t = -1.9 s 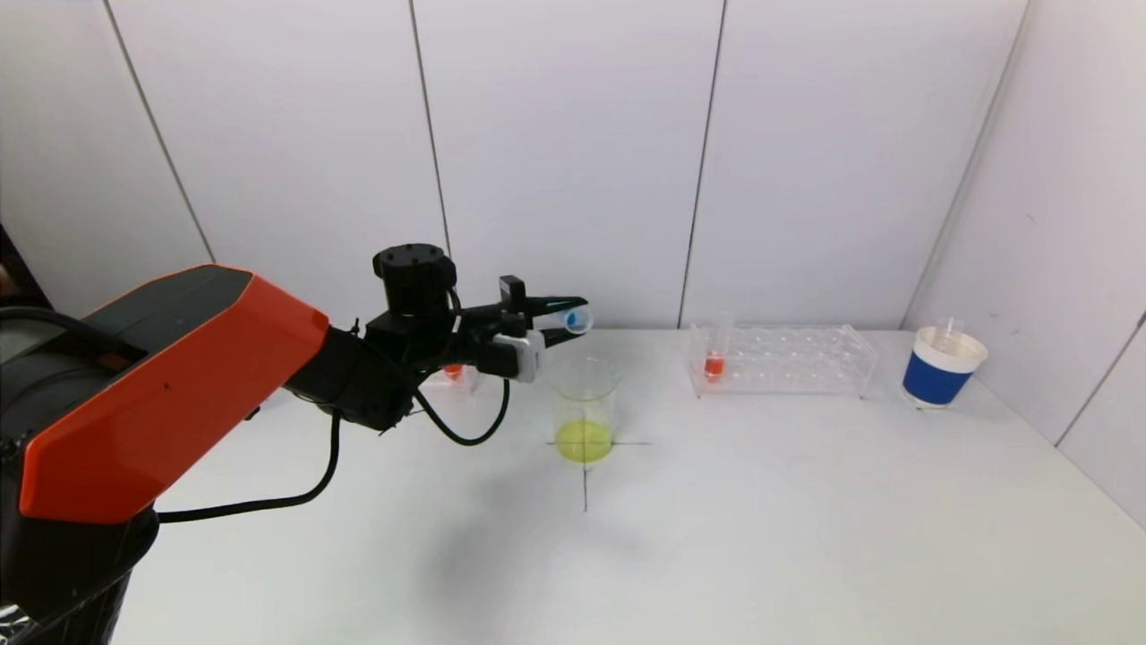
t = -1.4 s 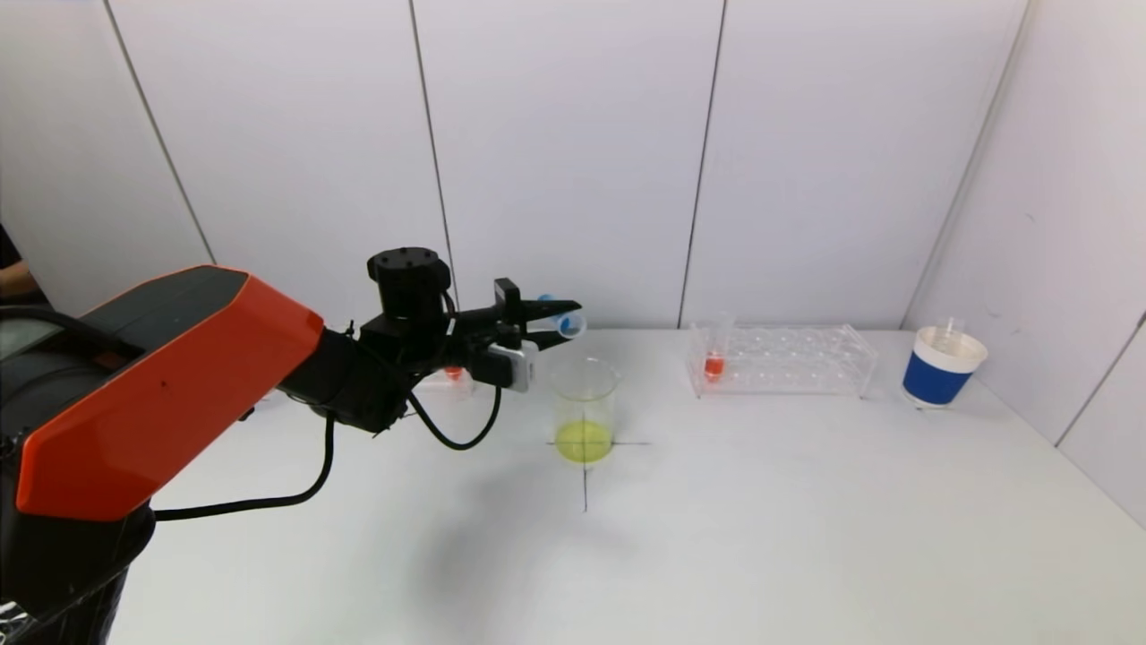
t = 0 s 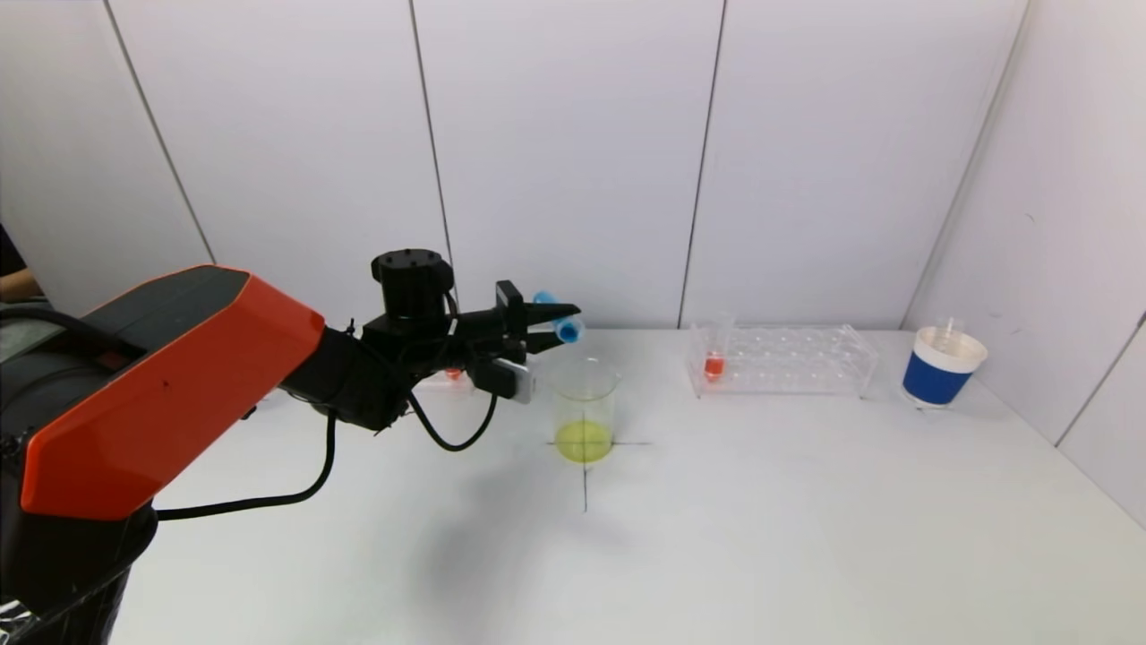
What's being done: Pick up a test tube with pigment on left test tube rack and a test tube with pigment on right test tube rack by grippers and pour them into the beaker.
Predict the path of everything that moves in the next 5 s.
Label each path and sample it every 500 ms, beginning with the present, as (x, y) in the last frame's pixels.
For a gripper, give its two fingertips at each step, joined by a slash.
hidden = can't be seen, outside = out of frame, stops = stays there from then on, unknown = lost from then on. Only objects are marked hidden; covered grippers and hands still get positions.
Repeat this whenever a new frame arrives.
test tube with blue pigment: (557, 312) (557, 310) (559, 306) (559, 305) (559, 302) (560, 299) (561, 295) (562, 290) (564, 284) (567, 292) (569, 299)
robot's left gripper: (576, 304)/(575, 320) (576, 304)/(574, 320) (577, 299)/(575, 315) (578, 298)/(576, 313) (580, 299)/(577, 313) (579, 298)/(575, 312) (581, 285)/(577, 299) (582, 283)/(577, 296) (584, 278)/(580, 291) (588, 289)/(583, 302) (588, 287)/(586, 303)

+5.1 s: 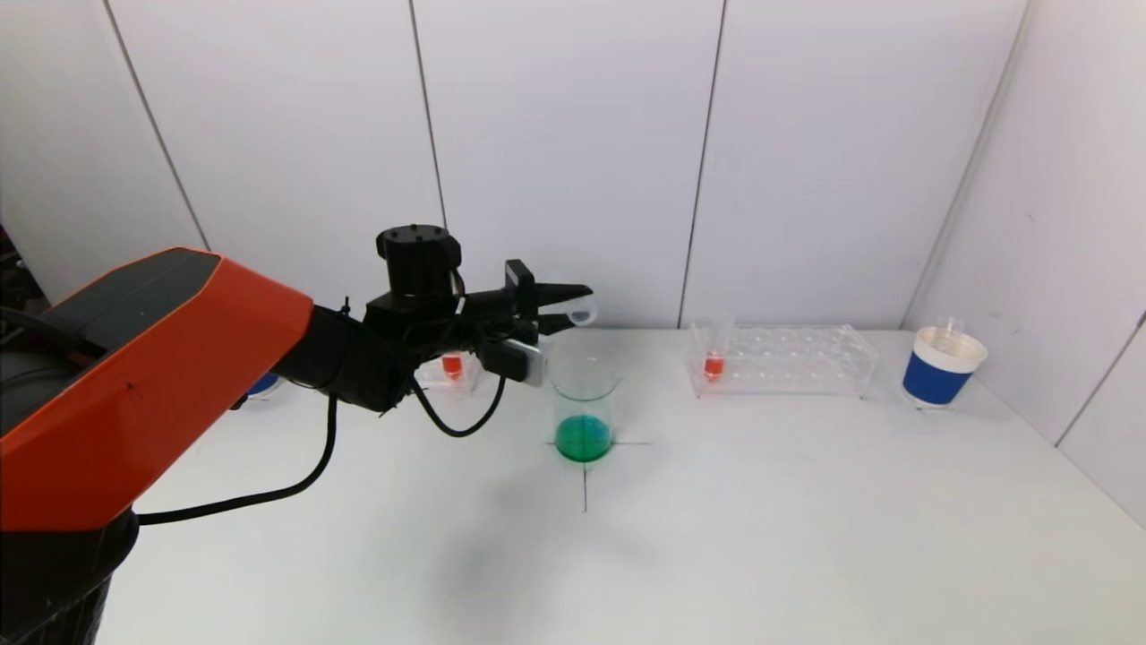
test tube with blue pigment: (569, 301) (551, 281) (519, 260) (462, 228) (380, 206) (281, 214) (218, 232) (209, 266) (213, 298) (228, 328) (238, 344)
robot's left gripper: (588, 285)/(586, 302) (566, 251)/(571, 269) (525, 215)/(536, 228) (461, 181)/(477, 190) (374, 150)/(392, 158) (266, 156)/(286, 162) (185, 193)/(206, 195) (177, 236)/(198, 236) (193, 262)/(213, 261) (207, 286)/(226, 284) (217, 300)/(235, 297)

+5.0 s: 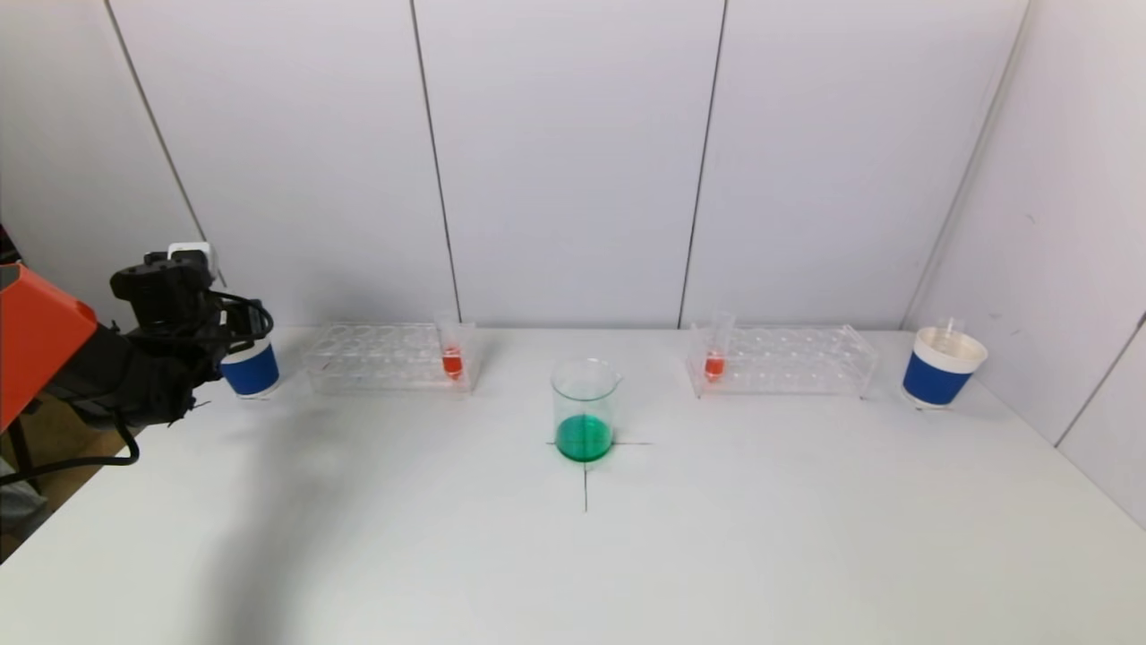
robot's left gripper: (217, 300)/(235, 297) (217, 301)/(235, 299) (217, 301)/(235, 299) (215, 298)/(233, 296) (215, 299)/(233, 297) (211, 300)/(238, 296) (187, 303)/(260, 294) (184, 303)/(262, 293) (199, 289)/(278, 283) (189, 305)/(274, 303) (128, 343)/(227, 343)

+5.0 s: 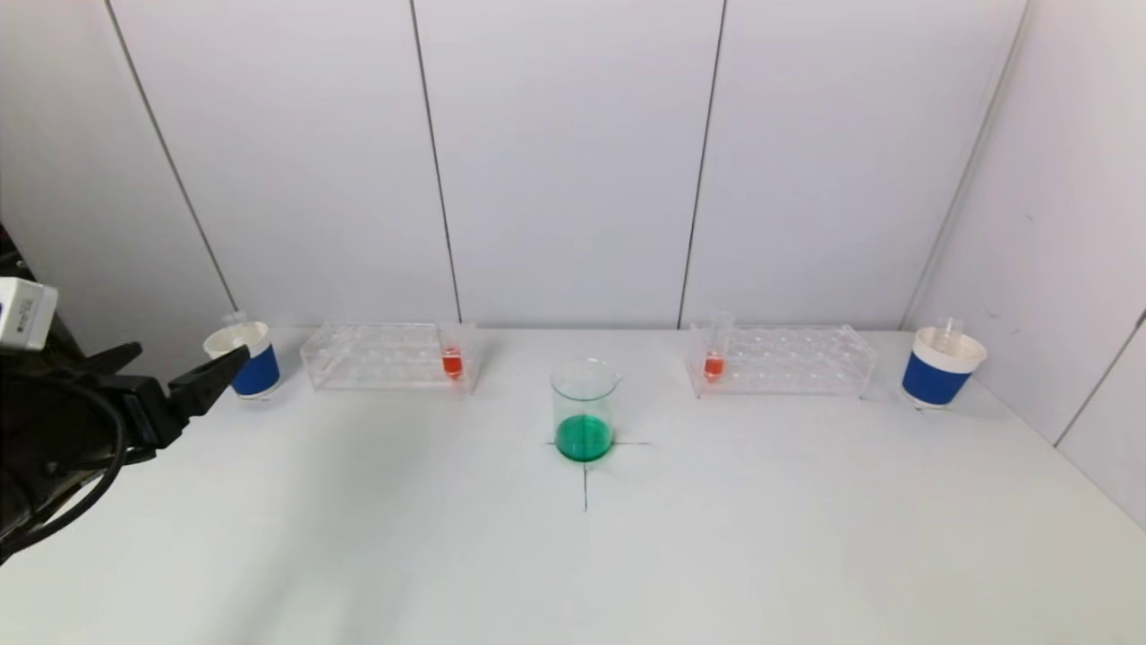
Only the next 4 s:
robot's left gripper: (128, 343)/(227, 343) (35, 415)/(151, 421) outside/(92, 607) outside outside outside stops

